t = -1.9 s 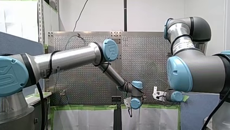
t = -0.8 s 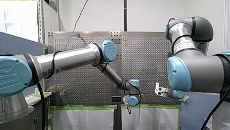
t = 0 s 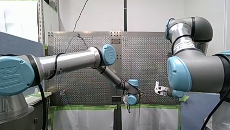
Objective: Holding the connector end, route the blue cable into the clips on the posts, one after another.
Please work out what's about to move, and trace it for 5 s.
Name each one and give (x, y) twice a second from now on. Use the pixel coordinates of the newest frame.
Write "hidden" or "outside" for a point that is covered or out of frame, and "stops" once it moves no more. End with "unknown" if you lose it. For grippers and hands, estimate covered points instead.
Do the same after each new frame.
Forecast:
robot's left gripper: (139, 94) (137, 92) (134, 91) (132, 89) (133, 91) (133, 94) (136, 92) (139, 90) (142, 93) (144, 91) (144, 95)

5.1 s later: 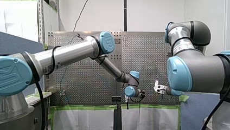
robot's left gripper: (144, 94) (144, 94) (143, 94) (143, 94) (143, 92) (140, 83) (137, 74) (135, 67) (132, 62) (127, 59) (123, 56)

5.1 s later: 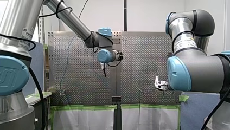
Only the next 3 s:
robot's left gripper: (122, 55) (116, 53) (113, 58) stops
robot's right gripper: (158, 87) (160, 76) (159, 71) stops

